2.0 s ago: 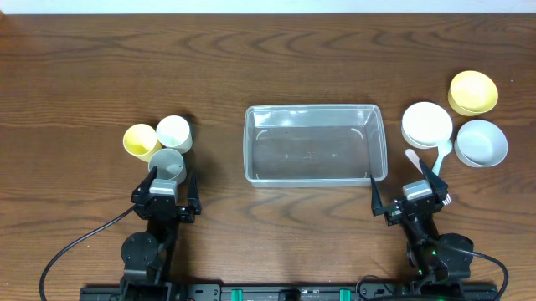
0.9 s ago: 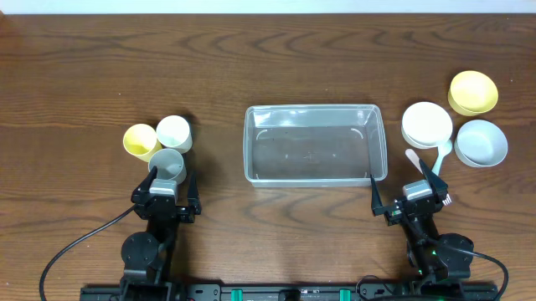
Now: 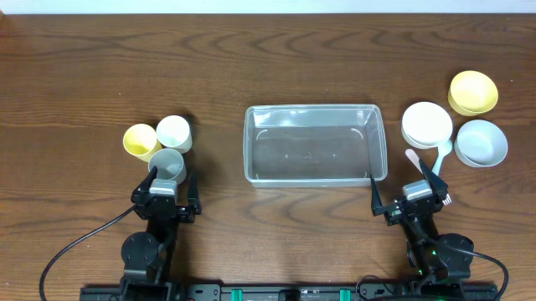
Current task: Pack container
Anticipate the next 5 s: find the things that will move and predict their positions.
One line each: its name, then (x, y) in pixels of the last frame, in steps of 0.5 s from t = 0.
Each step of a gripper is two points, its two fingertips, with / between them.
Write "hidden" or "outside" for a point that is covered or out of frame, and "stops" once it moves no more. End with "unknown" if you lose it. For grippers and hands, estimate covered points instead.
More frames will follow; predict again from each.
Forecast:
grey cup: (167, 166) (167, 166) (167, 166) (167, 166) (167, 166) (167, 166) (167, 176) (166, 173) hidden hidden (261, 130)
robot's left gripper: (157, 169)/(192, 172) (159, 172)/(193, 173) (147, 160)/(184, 158) (150, 155)/(187, 153) (163, 163)/(196, 161) (177, 173)/(191, 173) (183, 177)/(184, 177) (180, 172)/(181, 172) (199, 141)/(200, 141) (270, 121)/(271, 121) (274, 135)/(275, 136)
robot's right gripper: (371, 177)/(417, 162) (370, 176)/(414, 164) (376, 154)/(420, 149) (365, 137)/(405, 136) (359, 148)/(395, 149) (362, 149)/(395, 149) (362, 149)/(395, 149) (362, 149)/(395, 149) (362, 149)/(395, 149) (392, 136)/(428, 147) (416, 136)/(454, 154)

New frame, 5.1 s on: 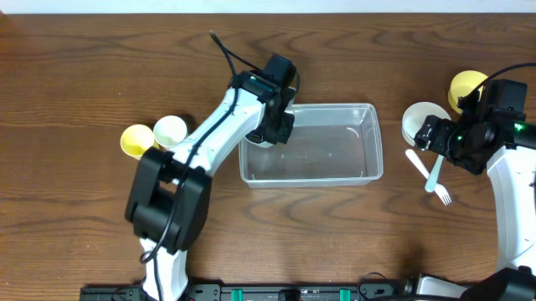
white cup: (172, 135) (172, 135) (172, 135) (172, 135) (171, 136) (170, 138) (176, 131) (189, 117) hidden (258, 165) (258, 165)
robot's left gripper: (274, 137)/(275, 137) (259, 133)/(278, 139) (202, 79)/(233, 85) (155, 123)/(182, 119) (164, 133)/(189, 129) (172, 145)/(188, 142) (185, 142)/(186, 142) (224, 123)/(225, 123) (267, 161)/(268, 161) (269, 171)/(270, 172) (255, 160)/(267, 167)

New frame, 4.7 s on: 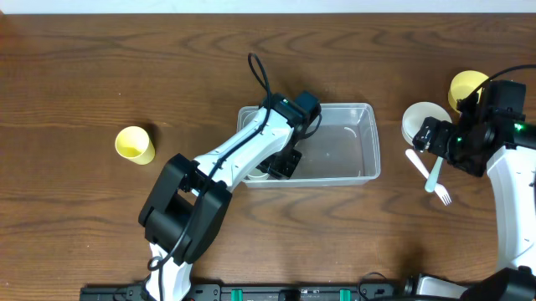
yellow cup: (135, 145) (135, 145) (135, 145) (137, 150) (137, 161) hidden (287, 125) (288, 131) stops
robot's left gripper: (266, 172)/(273, 175) (235, 123)/(256, 133) (131, 129)/(156, 123) (145, 154)/(158, 150) (153, 156)/(153, 155) (227, 111)/(228, 111) (297, 123)/(298, 123) (298, 137)/(299, 137) (296, 140)/(300, 143) (286, 116)/(297, 124) (160, 77)/(179, 77)
robot's right gripper: (414, 140)/(454, 158) (414, 140)/(454, 158) (414, 140)/(454, 158) (414, 140)/(454, 158) (414, 140)/(454, 158) (414, 140)/(454, 158) (414, 140)/(454, 158) (414, 140)/(454, 158) (414, 140)/(454, 158) (414, 140)/(454, 158) (409, 119)/(454, 127)

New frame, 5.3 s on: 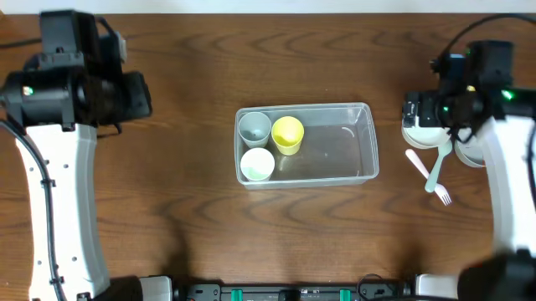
white bowl: (426, 125) (426, 126) (425, 126) (426, 123) hidden (335, 134) (329, 147) stops
grey bowl: (481, 143) (481, 143) (481, 143) (481, 143) (481, 143) (481, 143) (481, 143) (481, 143) (481, 143) (478, 149) (440, 143)
robot's left gripper: (131, 107)/(149, 102) (156, 138)/(172, 133) stops
robot's right gripper: (400, 111)/(444, 111) (388, 128)/(418, 126) (395, 130)/(400, 130) (401, 125)/(401, 125) (352, 101)/(352, 101) (316, 144)/(317, 143) (315, 138)/(329, 130) (445, 90)/(479, 100) (450, 127)/(479, 140) (450, 144)/(456, 147) (456, 143)/(456, 143)

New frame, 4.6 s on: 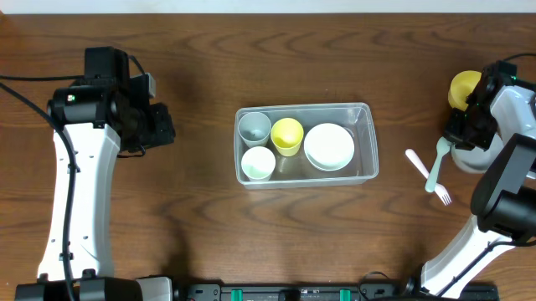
grey bowl: (477, 150) (430, 142) (384, 133) (337, 124) (333, 138) (331, 146) stops
yellow bowl: (473, 93) (473, 93) (473, 93) (473, 93) (473, 93) (473, 93) (473, 93) (473, 95) (474, 105) (472, 105) (422, 93)
robot's right gripper: (452, 145)/(454, 146) (456, 134)/(456, 134) (364, 102)/(364, 102) (313, 132)/(313, 132) (310, 137)/(324, 130) (411, 61)/(441, 63) (459, 72)/(490, 78) (448, 98)/(461, 100) (451, 102)/(454, 103) (452, 104)/(452, 104) (404, 74)/(404, 74)

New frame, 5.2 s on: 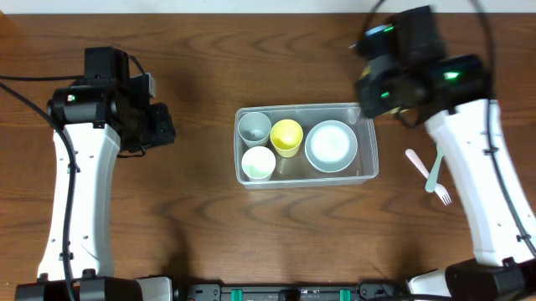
yellow bowl: (389, 86) (349, 127) (337, 139) (329, 146) stops
robot's right gripper: (360, 95)/(360, 95) (323, 136)/(323, 136) (311, 143)/(331, 132) (344, 119)/(372, 114) (443, 121)/(473, 135) (427, 142)/(454, 154) (434, 147)/(460, 161) (430, 159)/(450, 171) (434, 166)/(443, 171) stops

